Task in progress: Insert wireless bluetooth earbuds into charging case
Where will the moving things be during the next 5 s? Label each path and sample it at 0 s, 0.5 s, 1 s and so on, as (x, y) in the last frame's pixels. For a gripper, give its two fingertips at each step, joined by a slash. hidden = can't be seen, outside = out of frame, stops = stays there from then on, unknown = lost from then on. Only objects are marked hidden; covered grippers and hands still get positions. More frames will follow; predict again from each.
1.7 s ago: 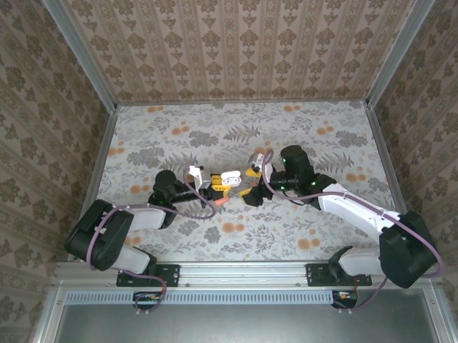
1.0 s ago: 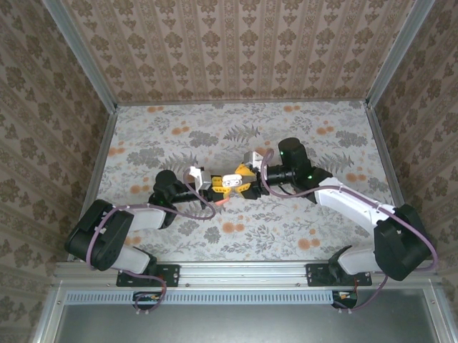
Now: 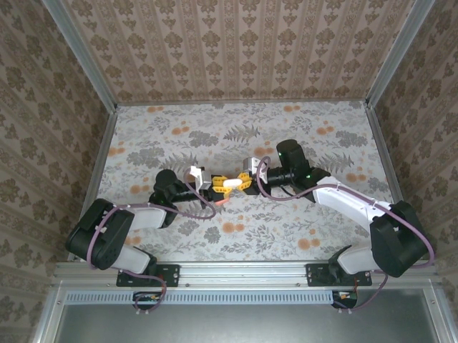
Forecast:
white charging case: (233, 184) (251, 184) (270, 185) (285, 186) stops
robot's left gripper: (232, 184)/(232, 188) (225, 168)/(232, 182) (217, 173)/(228, 181) (204, 181)/(217, 184) (197, 195)/(211, 195) (208, 194)/(223, 191) (217, 200)/(235, 191) (216, 204)/(232, 194) (215, 203)/(230, 193) (217, 202)/(229, 196) (219, 191)/(232, 193)
robot's right gripper: (237, 187)/(237, 182) (261, 182)/(262, 179) (284, 186)/(286, 184) (288, 187)/(290, 186) (289, 190)/(296, 189) (293, 175)/(305, 172) (286, 172)/(298, 171) (281, 166)/(293, 165) (278, 165)/(290, 164) (281, 164)/(293, 163) (282, 177)/(293, 176)

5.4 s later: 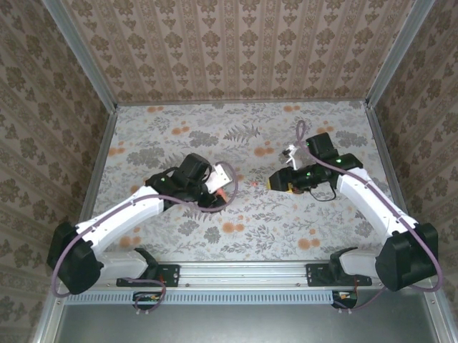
pink charging case: (220, 195) (224, 202) (226, 202) (228, 202) (246, 207) (246, 207) (244, 208) (246, 209) (248, 202) (248, 197) (248, 197)
robot's left gripper: (218, 189)/(225, 201) (223, 191)/(227, 206) (228, 189)/(232, 204) (229, 187)/(234, 207) (235, 190)/(237, 212) (239, 202)/(238, 218) (241, 205)/(240, 216) (241, 207)/(241, 212) (243, 202)/(243, 206) (242, 196)/(243, 200) (243, 195)/(244, 208)
robot's right gripper: (267, 187)/(275, 188) (238, 195)/(246, 196) (226, 198)/(233, 199) (228, 198)/(230, 198) (248, 209)/(249, 205) (249, 212)/(249, 207) (248, 212)/(247, 207) (252, 214)/(251, 197) (254, 208)/(255, 190) (252, 202)/(252, 196) (252, 203)/(251, 198)

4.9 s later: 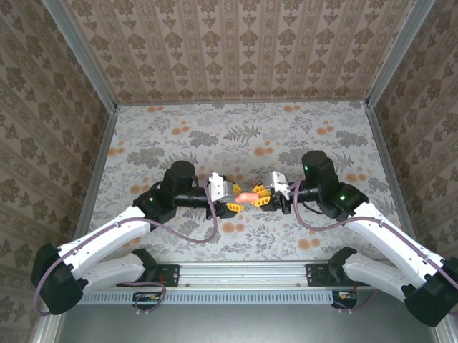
pink charging case: (248, 197) (248, 197) (249, 196) (248, 194) (237, 186) (204, 172) (171, 158) (167, 158) (164, 158) stops
robot's left gripper: (243, 194)/(244, 207) (244, 198)/(245, 207) (245, 202)/(245, 206) (244, 200)/(245, 205) (233, 191)/(234, 195) (190, 164)/(193, 165) (172, 165)/(175, 165) (165, 165)/(168, 166) stops
robot's right gripper: (252, 201)/(252, 196) (253, 204)/(252, 199) (252, 206)/(251, 193) (256, 194)/(256, 181) (254, 181)/(257, 167) (234, 164)/(245, 161) (226, 170)/(237, 171) (196, 167)/(205, 167) (194, 177)/(203, 177) (200, 186)/(208, 185) (203, 184)/(212, 183)

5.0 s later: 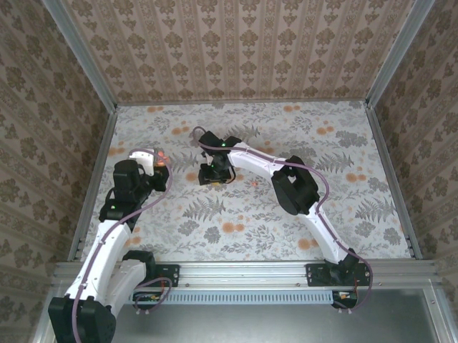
pink earbud: hidden hidden hidden hidden (227, 184) (227, 184) (227, 184) hidden hidden hidden (243, 212)
robot's right gripper: (203, 184)/(211, 183) (209, 185)/(217, 183) (216, 189)/(224, 188) (225, 189)/(233, 187) (225, 177)/(235, 177) (224, 182)/(232, 183) (223, 183)/(229, 184) (226, 185)/(230, 185) (236, 196)/(239, 193) (242, 210)/(244, 207) (242, 213)/(245, 204)

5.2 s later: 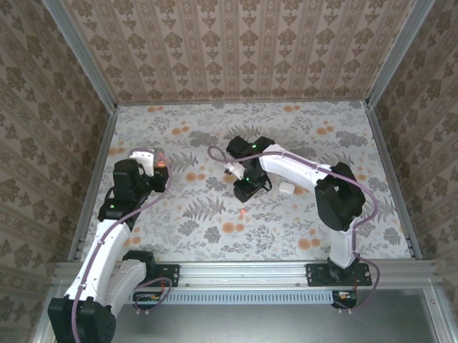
pink charging case: (160, 159) (160, 159) (161, 160) (161, 160) (190, 169) (213, 171) (221, 168) (222, 164) (220, 162) stops
robot's left gripper: (161, 167)/(165, 167) (162, 167)/(165, 167) (162, 167)/(165, 167) (162, 167)/(166, 167) (188, 173)/(191, 174) (214, 179)/(216, 182) (221, 171)/(223, 174) (220, 169)/(223, 172) (219, 168)/(221, 171) stops
robot's right gripper: (242, 199)/(249, 193) (238, 205)/(250, 205) (238, 209)/(247, 209) (240, 211)/(247, 211) (245, 197)/(250, 197) (241, 163)/(245, 163) (229, 162)/(232, 161) (225, 163)/(228, 162) (222, 162)/(225, 162) stops

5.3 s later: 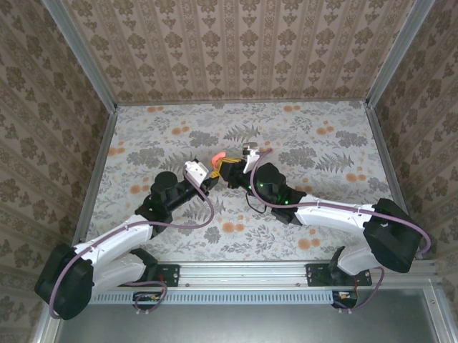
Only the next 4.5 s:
pink charging case: (219, 160) (218, 160) (218, 159) (213, 159) (205, 159) (201, 159) stops
pink earbud: hidden hidden (222, 159) (216, 160) (209, 160) (205, 160) stops
robot's left gripper: (218, 166)/(220, 169) (217, 166)/(220, 169) (216, 166)/(219, 169) (212, 164)/(215, 167) (203, 165)/(206, 168) (199, 165)/(203, 167) stops
robot's right gripper: (219, 161)/(222, 160) (218, 162)/(221, 162) (215, 164)/(223, 161) (225, 154)/(233, 152) (242, 160)/(251, 161) (242, 173)/(251, 174) (241, 180)/(249, 181) (244, 188)/(252, 188) (248, 184)/(256, 185) (256, 179)/(265, 182)

